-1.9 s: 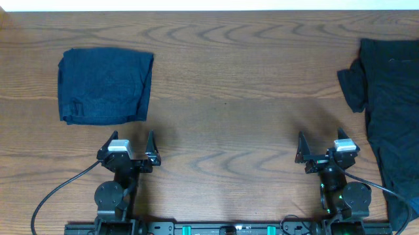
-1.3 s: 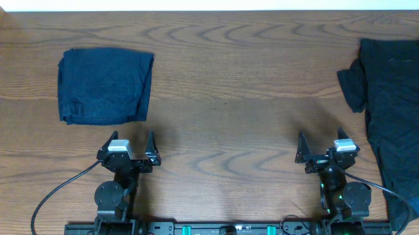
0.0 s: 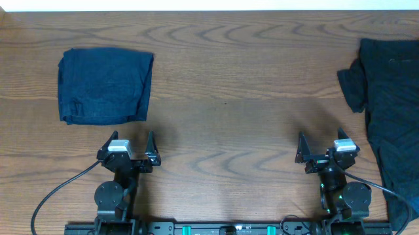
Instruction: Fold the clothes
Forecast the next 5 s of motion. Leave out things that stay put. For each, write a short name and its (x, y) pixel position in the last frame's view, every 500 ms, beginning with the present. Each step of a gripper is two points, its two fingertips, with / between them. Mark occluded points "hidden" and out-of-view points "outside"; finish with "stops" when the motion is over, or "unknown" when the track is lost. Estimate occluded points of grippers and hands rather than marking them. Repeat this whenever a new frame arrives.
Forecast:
black shorts: (397, 112) (397, 112) (397, 112) (397, 112) (397, 112) (397, 112) (397, 112) (378, 101) (358, 91) (339, 80) (290, 102)
robot's right gripper: (301, 132)/(337, 129) (301, 132)/(337, 129) (306, 129)/(341, 128) (343, 103)/(391, 104) (370, 18)/outside (381, 33)/(407, 36) (360, 50)/(384, 51) (369, 55)/(370, 55) (385, 36)/(385, 36) (294, 28)/(294, 28) (191, 125)/(191, 125)

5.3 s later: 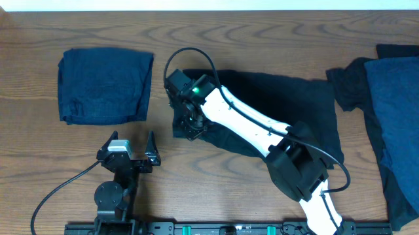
robot's left gripper: (107, 132)/(142, 127) (107, 132)/(142, 127) (107, 132)/(142, 127) (107, 132)/(142, 127) (107, 132)/(142, 127) (107, 132)/(142, 127) (106, 125)/(144, 123) (94, 91)/(138, 93) (121, 71)/(156, 71) (152, 105)/(175, 101) (162, 119)/(185, 112)
robot's right gripper: (193, 134)/(194, 133) (186, 138)/(200, 130) (198, 126)/(198, 126) (197, 159)/(199, 158) (228, 111)/(236, 108) (285, 101)/(290, 101) (293, 106)/(297, 106) (296, 103)/(301, 103) stops

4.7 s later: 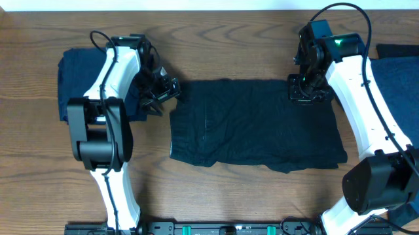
black shorts: (257, 123) (257, 123) (256, 122) (256, 120) (255, 118) (255, 118) (255, 118) (255, 118) (255, 118) (255, 118) (253, 112)
robot's left gripper: (158, 110)/(181, 104) (166, 122)/(184, 116) (179, 105)/(180, 105) (178, 89)/(185, 90) (146, 94)/(156, 94) (178, 103)/(178, 103) (181, 124)/(181, 124) (181, 128)/(182, 128) (181, 129)/(182, 129) (175, 107)/(176, 107) (176, 109)/(176, 109)
robot's right gripper: (295, 102)/(301, 102) (294, 105)/(300, 105) (295, 104)/(299, 104) (295, 103)/(299, 104) (294, 102)/(299, 103) (315, 118)/(315, 118) (309, 131)/(309, 131) (307, 118)/(307, 118) (309, 109)/(309, 109) (316, 128)/(316, 128) (311, 127)/(311, 127)

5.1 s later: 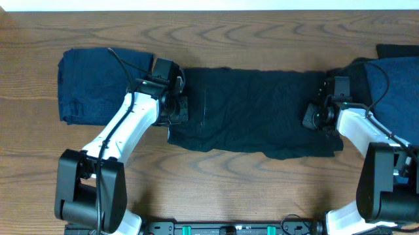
robot's left gripper: (176, 110)/(177, 110) (176, 112)/(177, 112) (174, 112)/(178, 112) (174, 112)/(178, 112) (174, 112)/(178, 112) (157, 79)/(178, 79) (152, 55)/(174, 56) (162, 68)/(183, 69) (163, 69)/(184, 71) (172, 69)/(190, 71) (179, 70)/(182, 70)
robot's right gripper: (310, 122)/(310, 122) (315, 99)/(315, 99) (345, 85)/(345, 85) (336, 87)/(336, 87) (374, 87)/(374, 87) (380, 57)/(387, 59) (354, 66)/(364, 71) (331, 73)/(343, 77) (335, 75)/(347, 78) (335, 75)/(347, 78) (334, 67)/(352, 69)

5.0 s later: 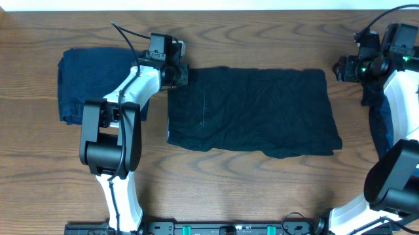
robot's left gripper: (179, 70)/(182, 70) (177, 61)/(179, 61) (177, 62)/(179, 62) (177, 64)/(179, 65) (177, 64)/(179, 65) (177, 64)/(179, 65) (177, 65)/(179, 65) (177, 65)/(179, 66) (170, 65)/(186, 67) (166, 69)/(181, 70) (165, 70)/(181, 70)
robot's right gripper: (334, 67)/(352, 69) (323, 68)/(338, 68) (315, 71)/(324, 70) (316, 74)/(327, 76) (324, 73)/(333, 77) (315, 71)/(326, 74) (314, 71)/(319, 72) (313, 80)/(313, 80) (313, 85)/(313, 85) (315, 86)/(315, 86) (316, 87)/(316, 87)

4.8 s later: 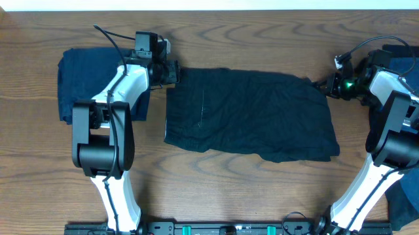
black shorts: (251, 114) (251, 114) (248, 112) (246, 113) (246, 118) (244, 121) (244, 117) (247, 94) (246, 89) (240, 98) (236, 106)
robot's left gripper: (161, 70)/(177, 70) (171, 73)/(183, 73) (177, 72)/(178, 72) (171, 66)/(171, 66) (163, 96)/(164, 96) (163, 123)/(164, 123) (163, 121)/(163, 121) (170, 88)/(170, 88) (172, 77)/(173, 77) (156, 76)/(157, 76) (145, 128)/(146, 128)
robot's right gripper: (316, 87)/(316, 87) (316, 88)/(316, 88) (315, 88)/(315, 88) (317, 84)/(317, 84) (321, 93)/(321, 93) (297, 120)/(297, 120) (297, 117)/(297, 117) (302, 96)/(302, 96) (309, 75)/(309, 75) (330, 74)/(330, 74) (326, 134)/(326, 134)

